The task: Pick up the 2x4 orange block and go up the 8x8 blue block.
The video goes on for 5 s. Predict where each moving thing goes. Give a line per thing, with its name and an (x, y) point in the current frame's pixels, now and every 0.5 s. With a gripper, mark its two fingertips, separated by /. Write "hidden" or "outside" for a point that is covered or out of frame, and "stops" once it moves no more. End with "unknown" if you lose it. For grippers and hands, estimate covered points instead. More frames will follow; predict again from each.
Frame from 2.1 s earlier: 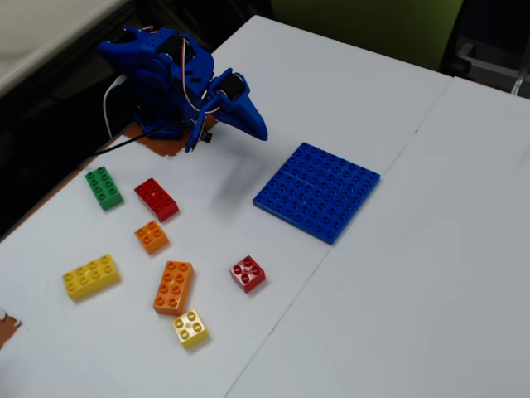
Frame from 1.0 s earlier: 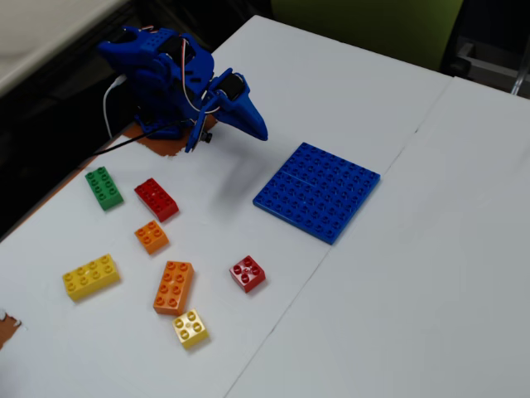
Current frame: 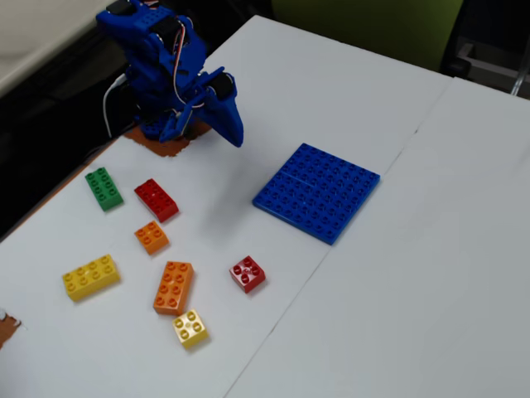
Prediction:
orange 2x4 block: (173, 288) (173, 288) (173, 288) (173, 288) (173, 288) (173, 288) (173, 288) (171, 287) (169, 287) (165, 256) (183, 206)
gripper: (242, 147)/(242, 147) (196, 161)/(196, 161) (151, 235)/(151, 235) (151, 272)/(151, 272) (155, 281)/(141, 301) (158, 288)/(143, 315) (157, 293)/(141, 320) (158, 296)/(144, 320) (158, 297)/(148, 314) (146, 270)/(137, 286) (173, 217)/(168, 229)

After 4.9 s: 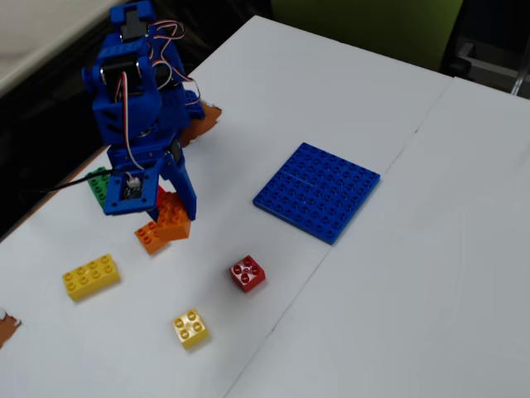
orange 2x4 block: (171, 216) (228, 170) (277, 155) (299, 168) (307, 172) (309, 171) (312, 169) (315, 163) (317, 156) stops
gripper: (165, 229)/(159, 241) (213, 183)/(217, 193) (265, 169)/(276, 176) (288, 181)/(301, 189) (296, 186)/(308, 195) (295, 185)/(307, 194) (299, 183)/(312, 192) (307, 177)/(320, 185) (308, 168)/(323, 176) stops

